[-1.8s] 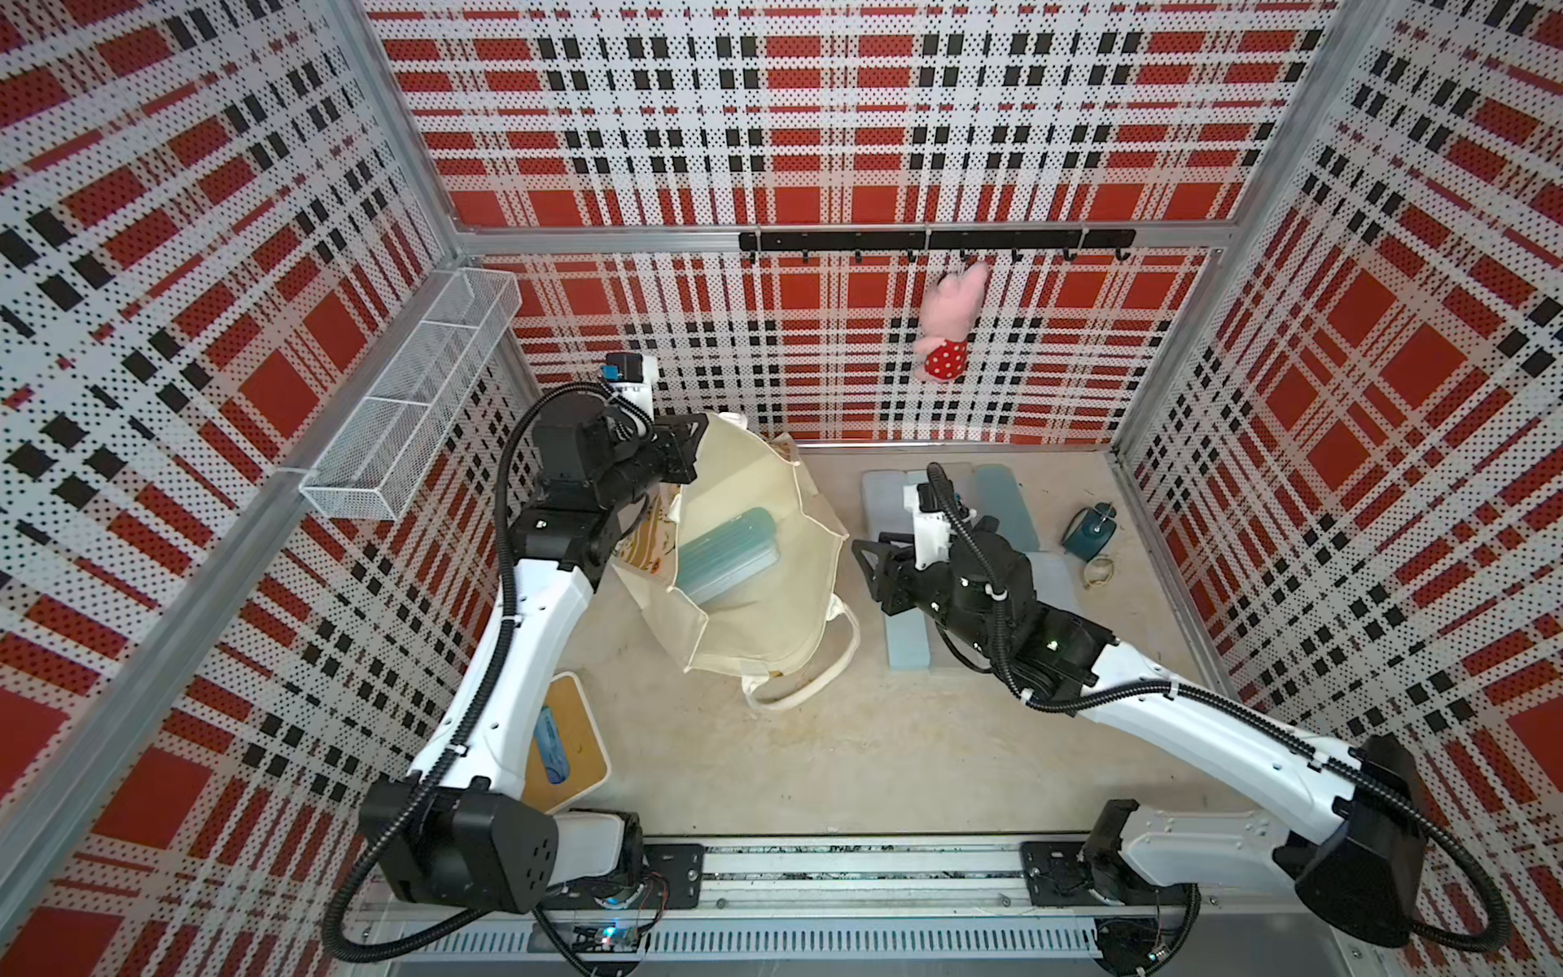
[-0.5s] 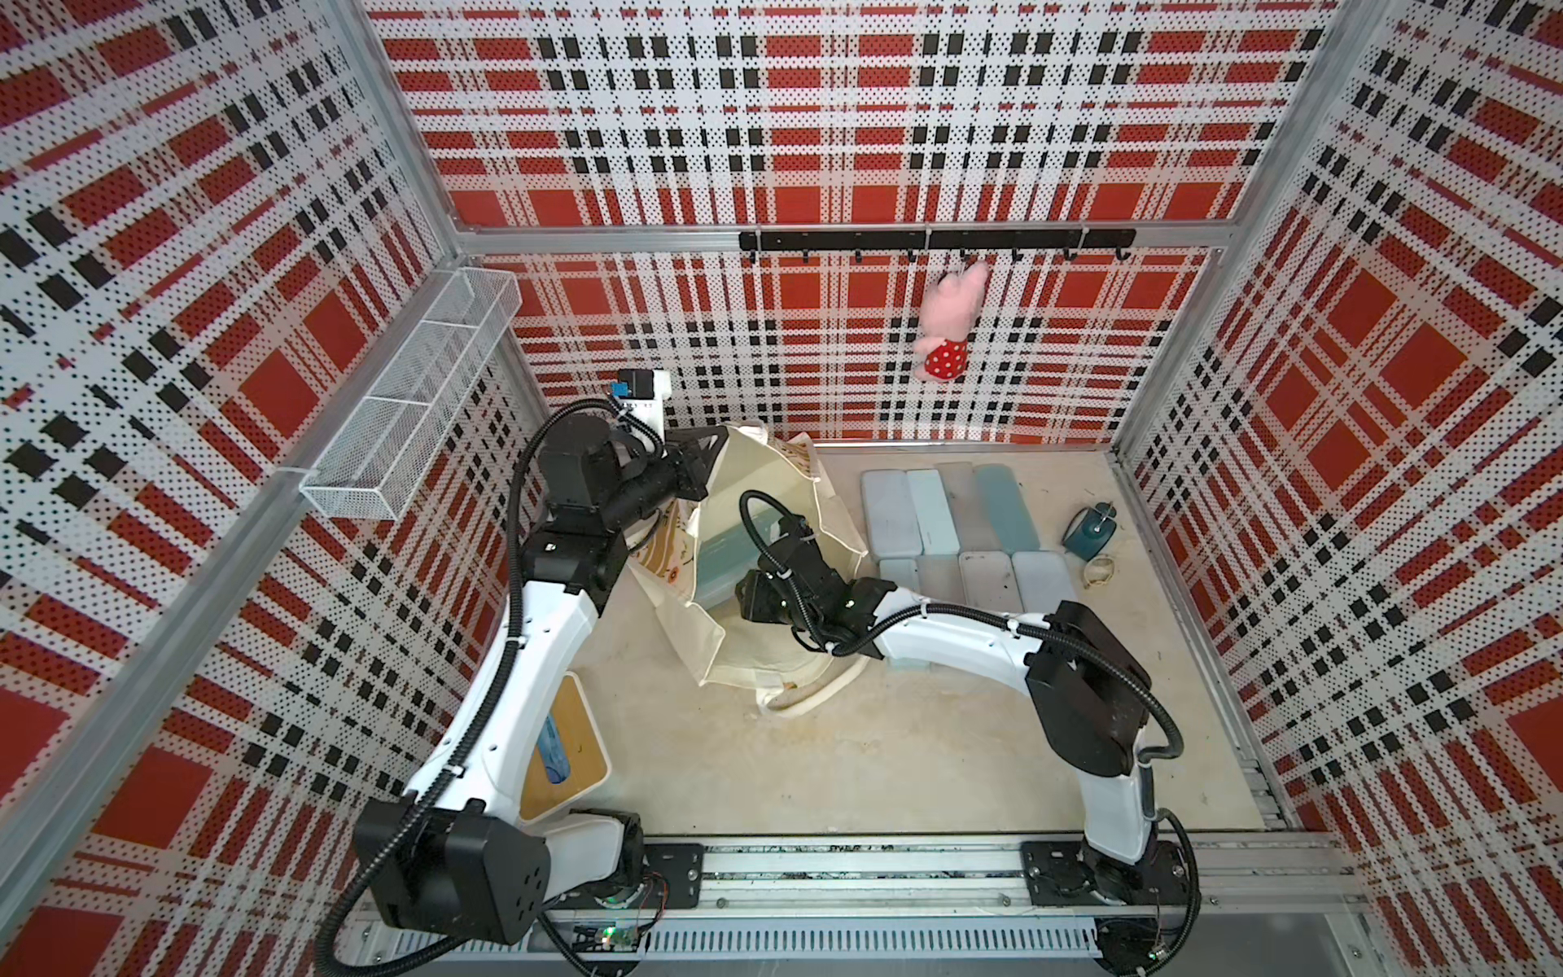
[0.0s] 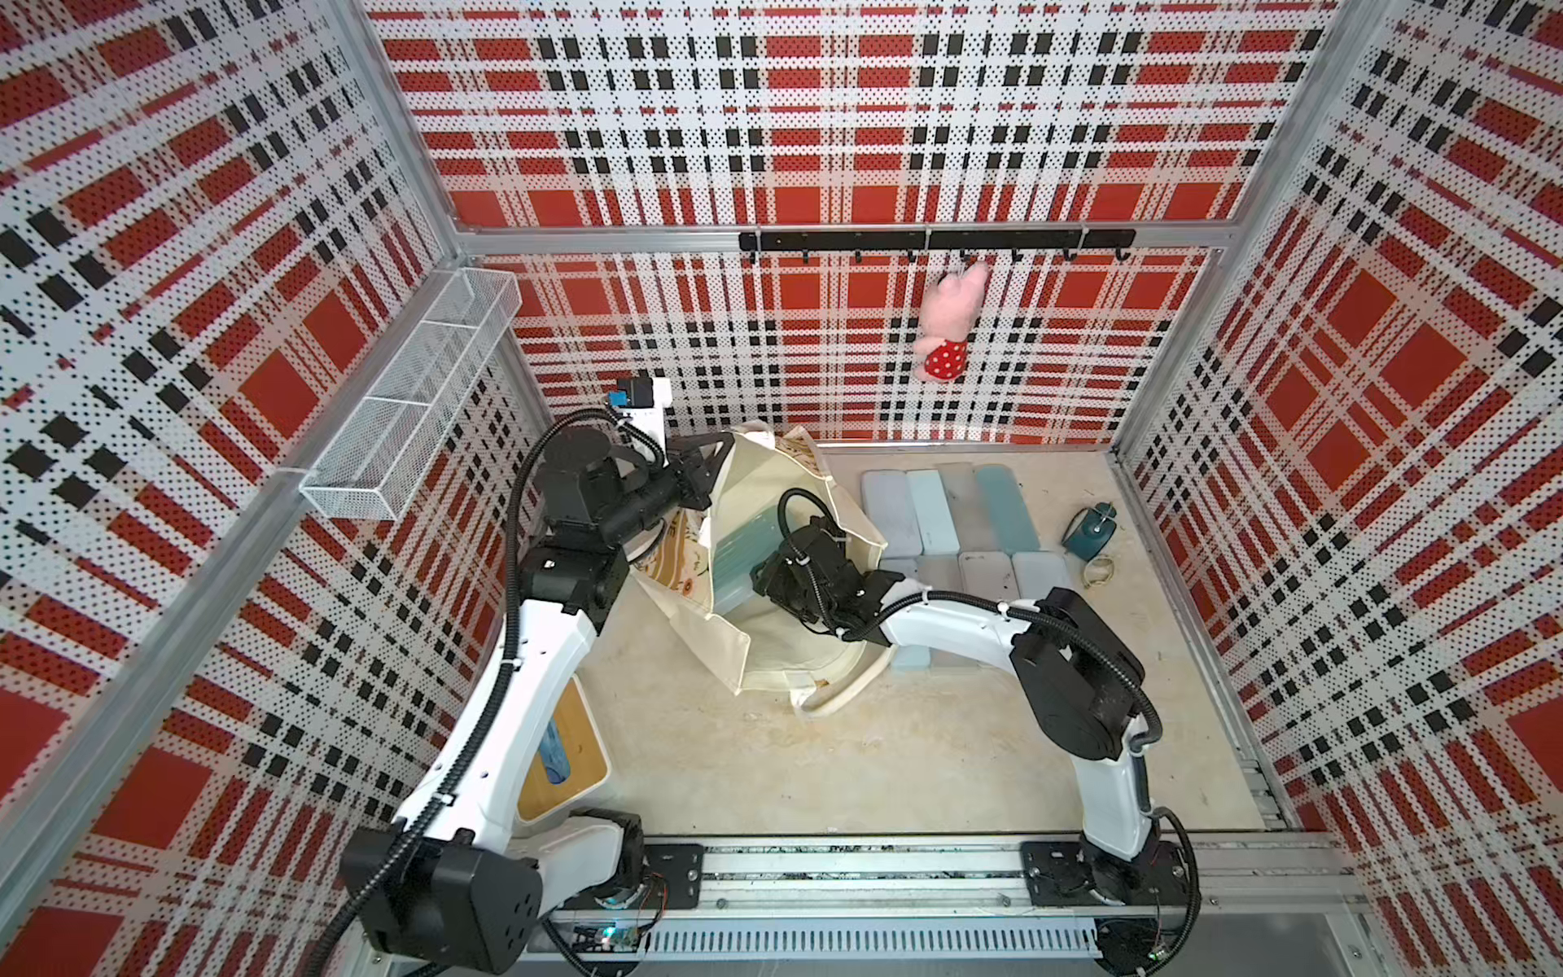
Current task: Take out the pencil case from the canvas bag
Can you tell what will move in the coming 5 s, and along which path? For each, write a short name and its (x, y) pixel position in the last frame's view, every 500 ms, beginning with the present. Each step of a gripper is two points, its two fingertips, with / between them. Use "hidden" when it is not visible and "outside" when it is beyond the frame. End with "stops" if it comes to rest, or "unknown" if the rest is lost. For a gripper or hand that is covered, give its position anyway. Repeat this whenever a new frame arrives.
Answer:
cream canvas bag: (757, 569) (761, 566) (764, 562) (767, 559) (773, 561) (762, 556) (742, 547) (723, 550) (700, 542) (678, 535) (660, 525)
pale gray-blue pencil case: (757, 567) (761, 564) (766, 561) (769, 559) (773, 553) (782, 542) (801, 528) (835, 488) (849, 533) (863, 577) (873, 612)
teal pencil case: (747, 545) (752, 542) (756, 539) (759, 537) (752, 539) (740, 552) (728, 567) (696, 572) (672, 563) (647, 555) (629, 546)
robot's left gripper: (731, 437)/(732, 437) (741, 438)/(742, 438) (745, 437)/(746, 437) (744, 436)/(744, 436) (736, 436)/(737, 436) (730, 435)/(731, 435) (706, 432)/(707, 432) (671, 433)/(672, 433) (613, 428)/(614, 428) (578, 418)/(579, 418) (567, 412)/(567, 411)
robot's right gripper: (754, 571)/(778, 587) (766, 570)/(787, 588) (767, 554)/(781, 570) (769, 554)/(780, 566) (773, 552)/(789, 559) (785, 549)/(803, 550) (809, 533)/(827, 531) (849, 500)/(867, 497) (885, 474)/(905, 473) (870, 543)/(888, 544) (865, 574)/(883, 574)

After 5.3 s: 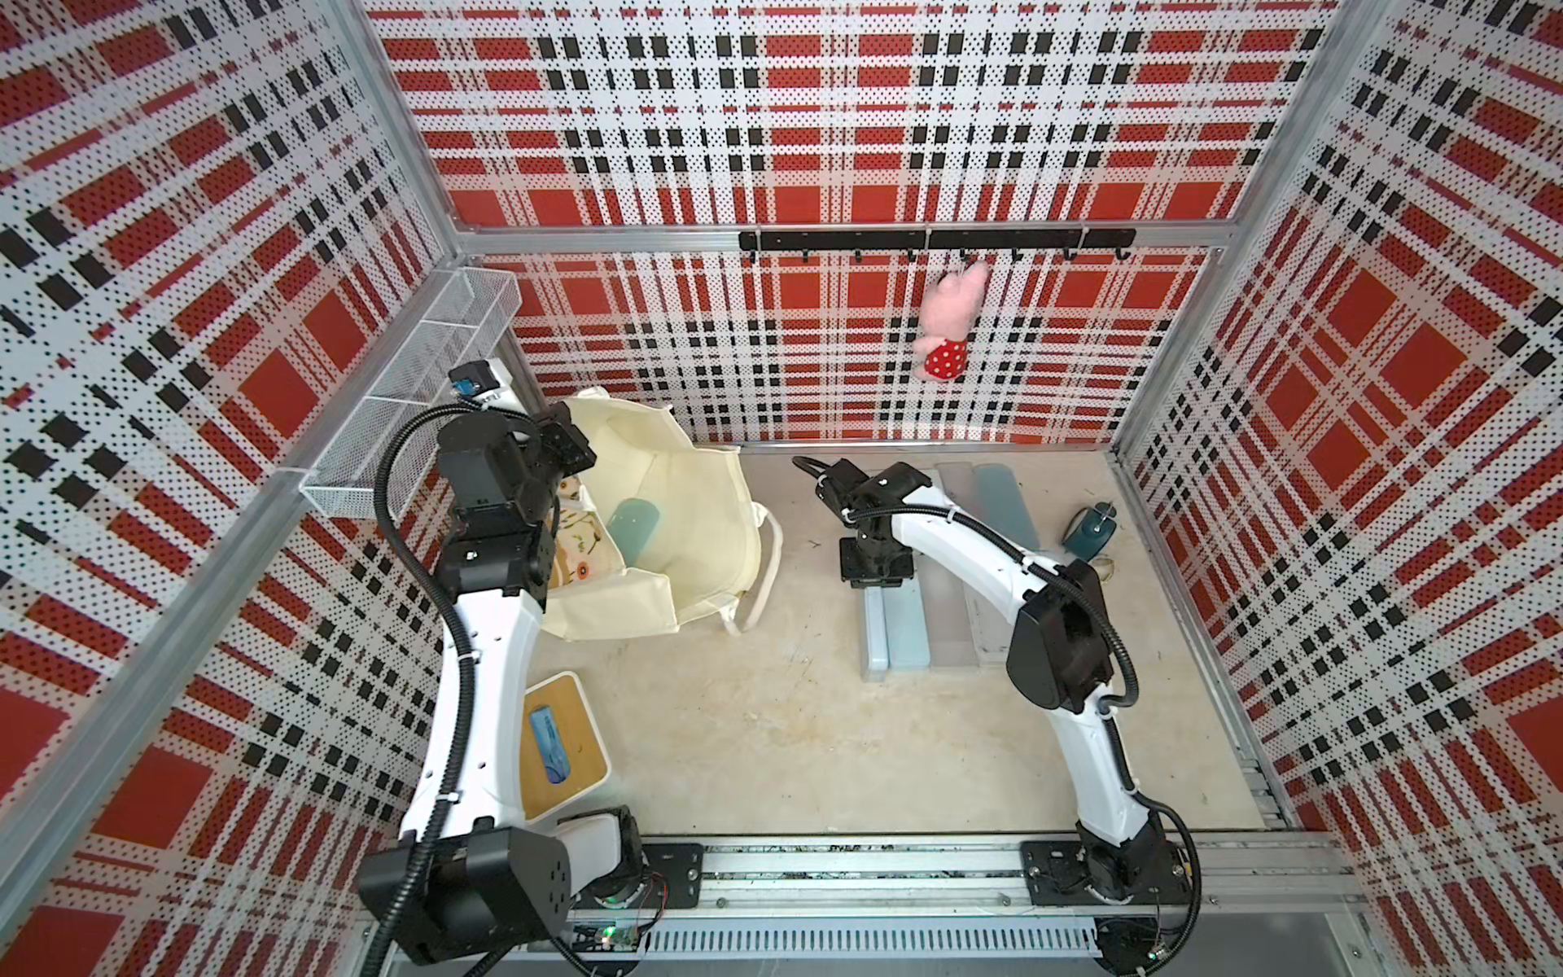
cream canvas bag: (655, 518) (646, 522) (652, 518) (657, 523) (655, 514) (646, 506) (634, 512) (623, 522) (618, 527) (623, 526) (632, 529)
pale gray-blue pencil case: (874, 625) (862, 630) (845, 633) (836, 634) (833, 635) (833, 632) (834, 620) (835, 603) (835, 575) (835, 558) (836, 555)
teal pencil case: (623, 540) (614, 542) (623, 537) (635, 543) (634, 532) (624, 525) (607, 532) (585, 542) (576, 549) (585, 549) (600, 553)
robot's left gripper: (561, 408)/(562, 408) (557, 409)/(558, 408) (557, 408)/(557, 408) (564, 415)/(565, 414) (569, 397)/(570, 396) (558, 395)/(559, 395) (542, 400)/(542, 400) (506, 410)/(507, 410) (503, 417)/(504, 417) (510, 416)/(510, 416) (528, 415)/(529, 415)
robot's right gripper: (865, 584)/(882, 583) (849, 586)/(885, 585) (826, 593)/(867, 595) (814, 608)/(863, 605) (810, 668)/(865, 657) (806, 668)/(864, 652) (804, 670)/(859, 651) (806, 651)/(854, 632) (808, 591)/(852, 574) (812, 558)/(852, 539) (811, 566)/(851, 545)

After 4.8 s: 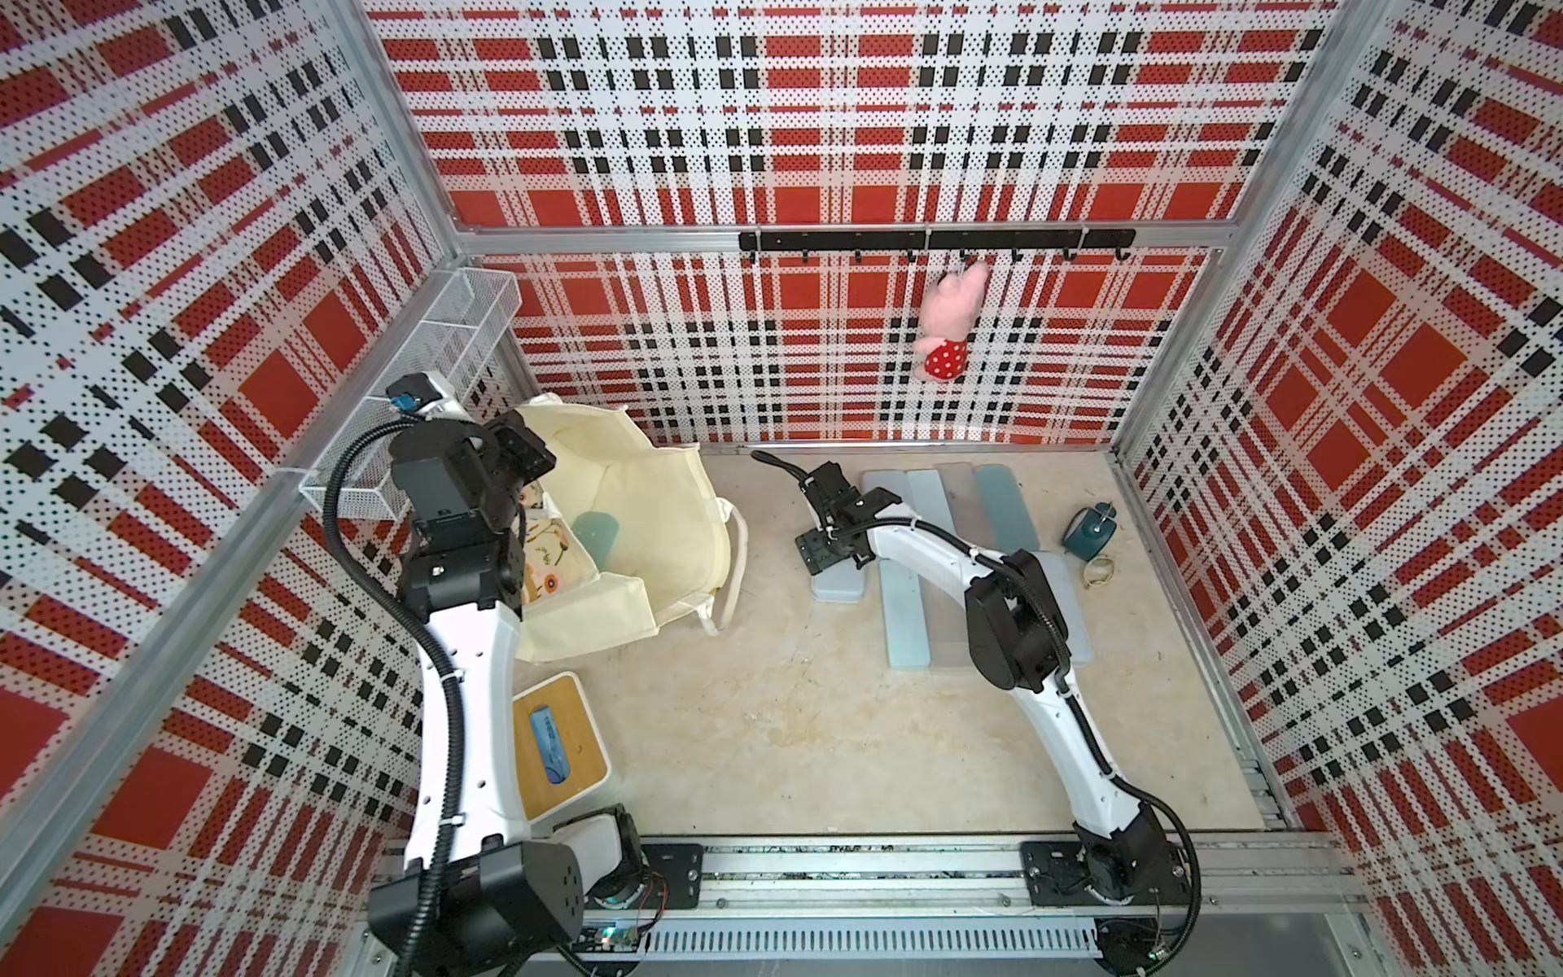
cream canvas bag: (623, 528) (645, 530) (655, 508) (647, 510) (647, 510) (652, 515) (706, 540) (732, 554) (740, 560) (755, 564) (774, 564)
pale gray-blue pencil case: (835, 557) (838, 552) (840, 545) (840, 532) (840, 520) stops
teal pencil case: (584, 552) (625, 554) (635, 532) (628, 537) (633, 537) (635, 540) (693, 545) (720, 552) (728, 560) (745, 562) (768, 554)
robot's left gripper: (516, 416)/(517, 416) (566, 416)/(567, 416) (581, 399)/(582, 399) (572, 399)/(573, 399) (571, 402)/(572, 401) (590, 402)/(590, 402) (678, 409)/(679, 409) (719, 435)/(719, 435) (720, 435)/(721, 435) (723, 434)/(723, 434) (756, 445)/(757, 445)
robot's right gripper: (810, 556)/(850, 536) (813, 598)/(853, 569) (825, 603)/(861, 575) (833, 576)/(867, 552) (840, 556)/(874, 536) (841, 552)/(878, 535) (814, 529)/(849, 516) (762, 595)/(789, 582) (730, 613)/(757, 606) (737, 582)/(767, 596) (760, 567)/(788, 594)

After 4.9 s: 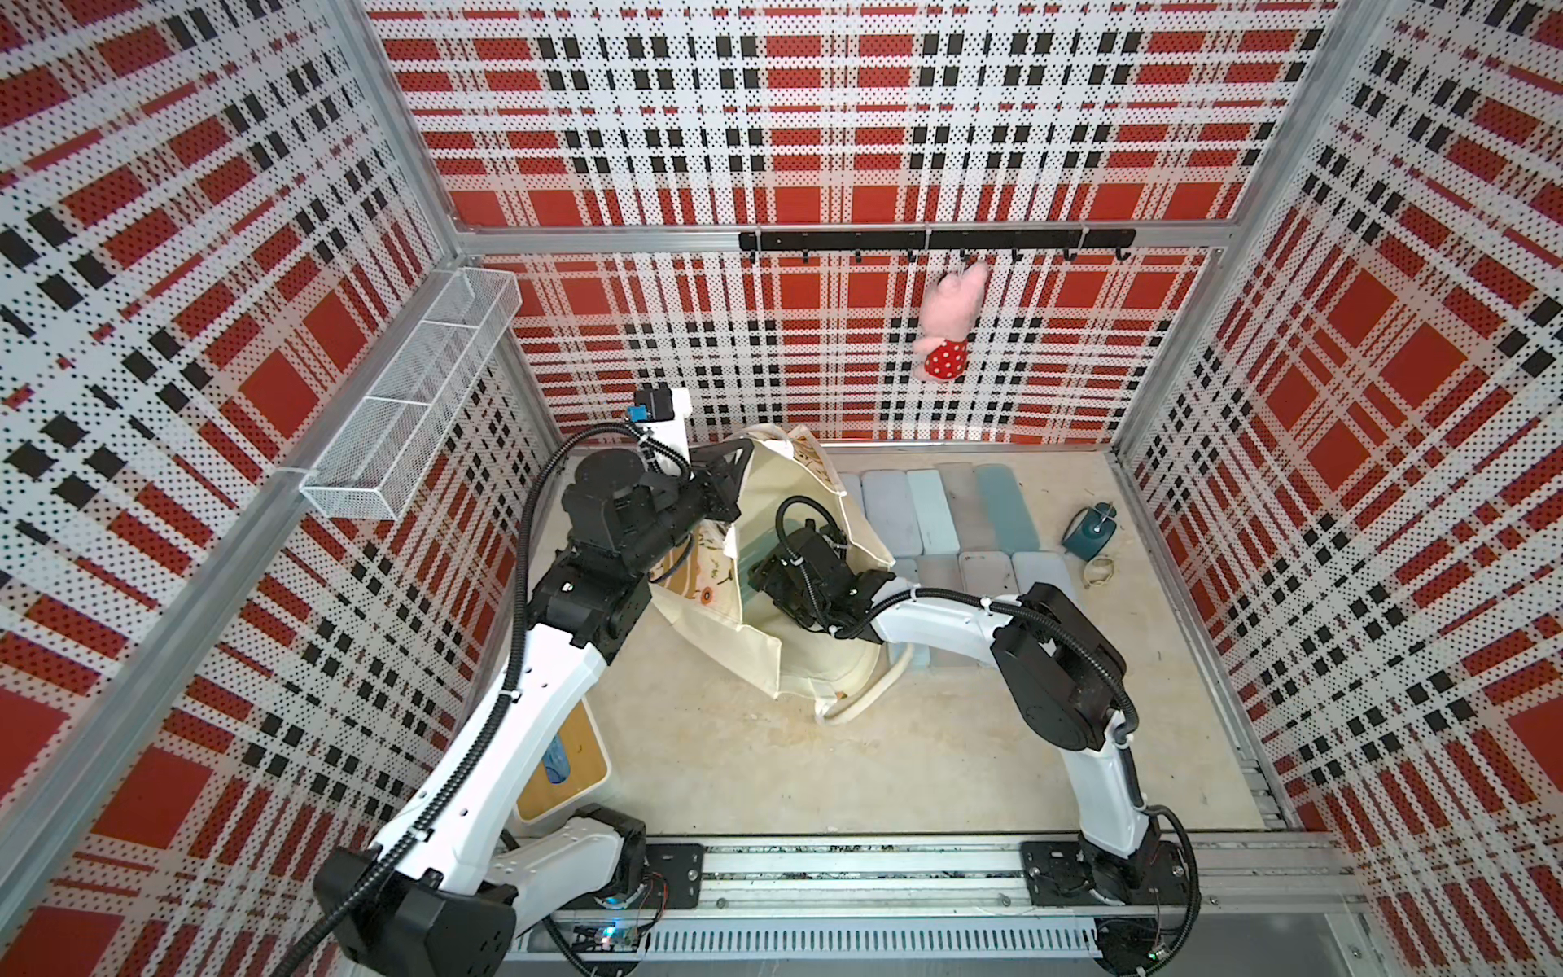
cream canvas bag: (769, 567) (791, 552) (808, 542) (825, 532) (842, 539) (823, 534) (751, 537) (675, 540) (639, 535) stops
teal pencil case: (764, 557) (784, 542) (793, 531) (801, 520) (813, 522) (829, 525) (853, 524) (875, 531) (874, 594) (871, 613) (868, 615)
robot's left gripper: (749, 443)/(750, 443) (775, 440)/(775, 440) (775, 420)/(775, 420) (775, 418)/(776, 418) (774, 419)/(774, 419) (750, 419)/(751, 419) (686, 422)/(687, 422) (602, 424)/(602, 423) (572, 424)/(573, 423) stops
robot's right gripper: (752, 569)/(782, 595) (768, 542)/(790, 569) (781, 497)/(792, 514) (792, 504)/(799, 513) (808, 498)/(817, 501) (825, 498)/(834, 498) (847, 490)/(857, 488) (868, 495)/(880, 494) (863, 553)/(875, 554) (863, 590)/(875, 590) (859, 587)/(871, 588)

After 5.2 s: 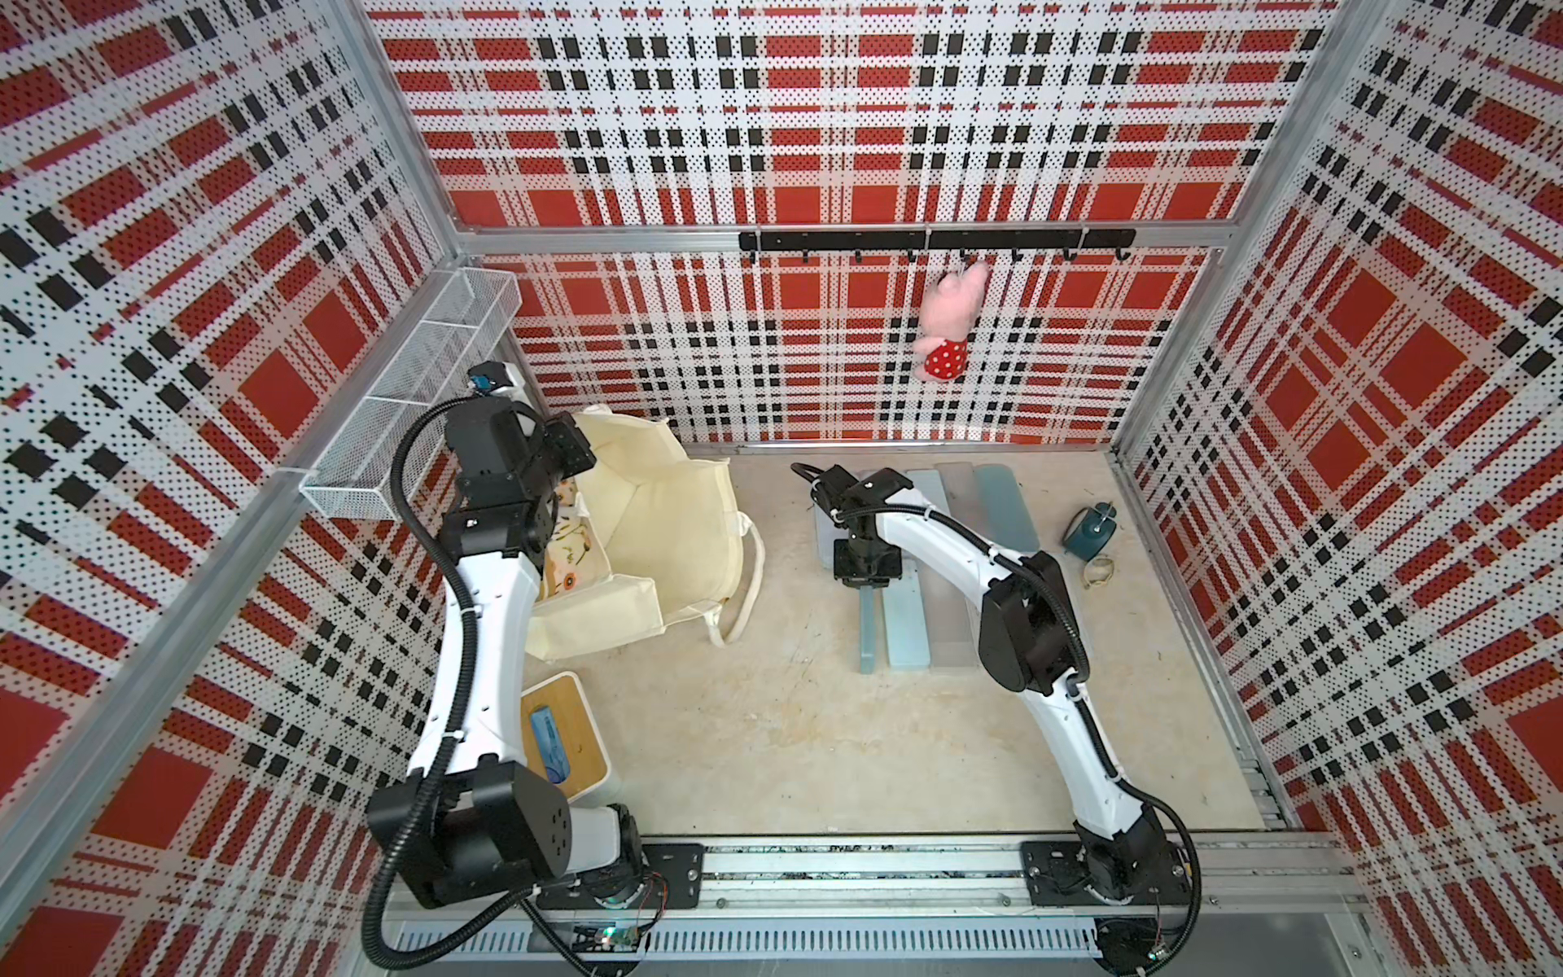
cream canvas bag: (633, 532) (633, 530) (633, 530) (633, 530) (632, 533) (627, 548) (620, 550) (621, 550) (639, 541) (720, 502) (785, 476)
teal pencil case: (867, 611) (864, 618) (867, 618) (861, 619) (837, 625) (835, 625) (844, 624) (858, 622) stops
robot's left gripper: (568, 423)/(568, 423) (560, 422)/(560, 422) (562, 424)/(563, 424) (562, 424)/(562, 423) (562, 424)/(563, 424) (551, 442)/(552, 442) (533, 446)/(534, 445) (535, 445)/(536, 445) (553, 442)/(554, 441) (641, 378)/(642, 378) (726, 355)/(727, 354)
robot's right gripper: (859, 585)/(872, 585) (853, 589)/(882, 588) (843, 591)/(880, 590) (838, 598)/(874, 597) (814, 613)/(846, 613) (802, 611)/(834, 606) (817, 621)/(846, 613) (834, 619)/(858, 610) (833, 611)/(861, 602) (862, 541)/(895, 546) (904, 527)/(934, 538)

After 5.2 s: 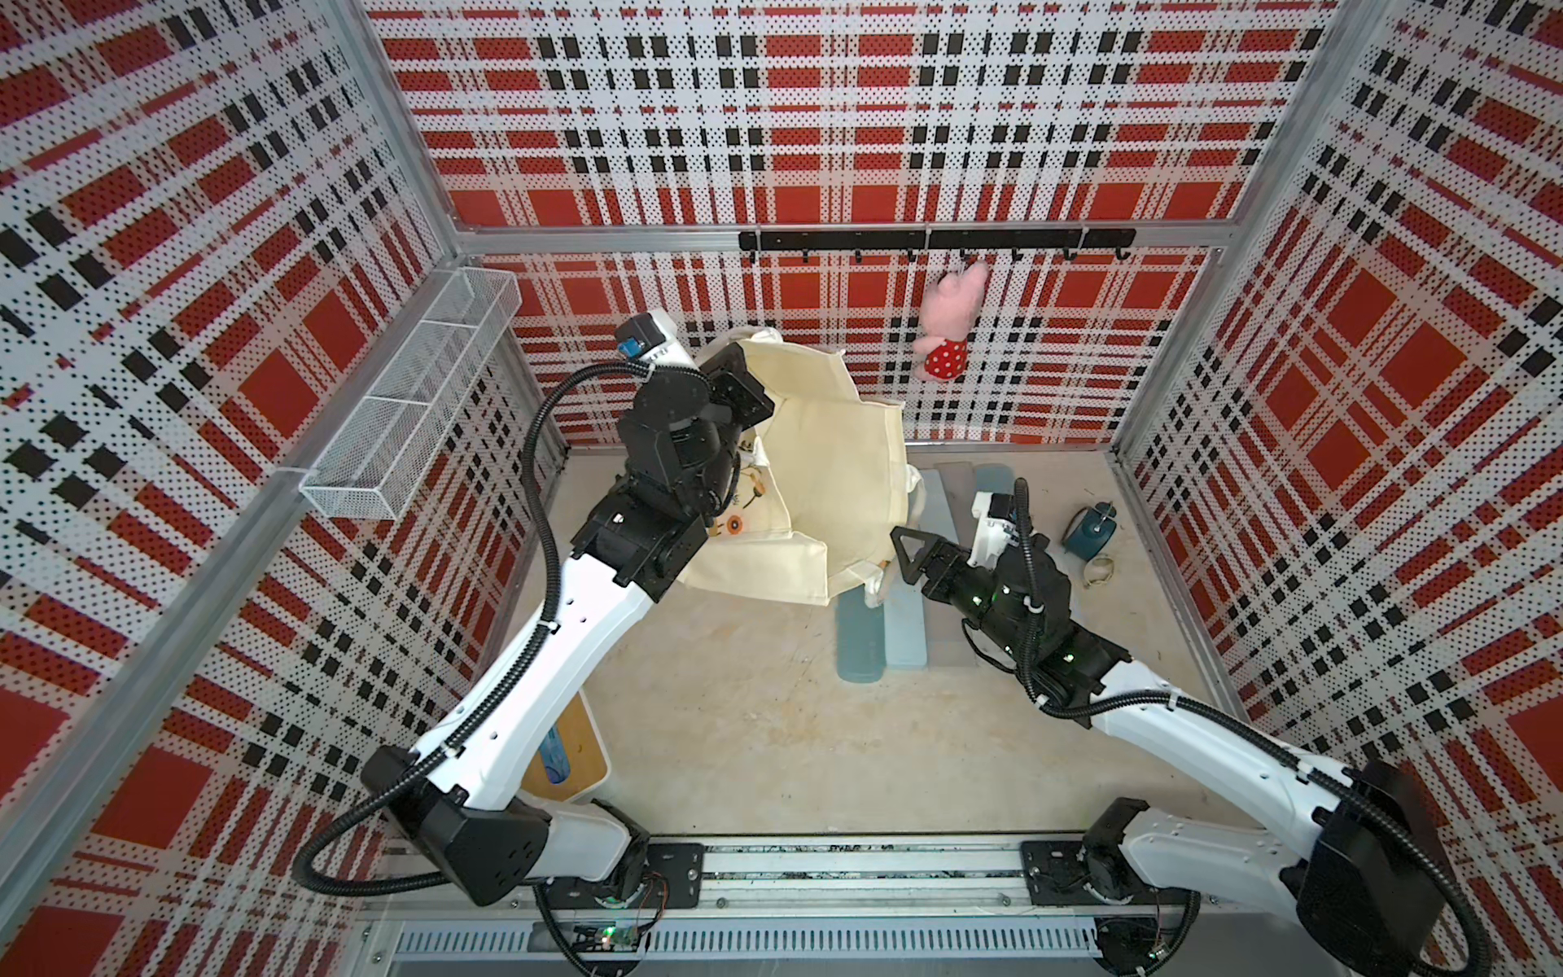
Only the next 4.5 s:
cream canvas bag: (794, 471) (792, 471) (771, 461) (733, 442) (725, 452) (725, 493) (725, 508) stops
robot's left gripper: (736, 350)/(736, 349) (736, 345)/(737, 344) (696, 348)/(697, 347) (619, 393)/(620, 393) (619, 424)/(619, 424) (622, 442)/(626, 438) (605, 460)/(644, 420) (528, 457)/(587, 420) (562, 598)/(624, 576) (600, 609)/(662, 593)
robot's right gripper: (895, 531)/(926, 544) (862, 530)/(881, 539) (856, 492)/(857, 493) (814, 436)/(815, 437) (795, 419)/(797, 419) (786, 442)/(792, 444) (767, 425)/(787, 435) (830, 436)/(878, 436) (945, 543)/(1006, 541) (1021, 559)/(1085, 567)

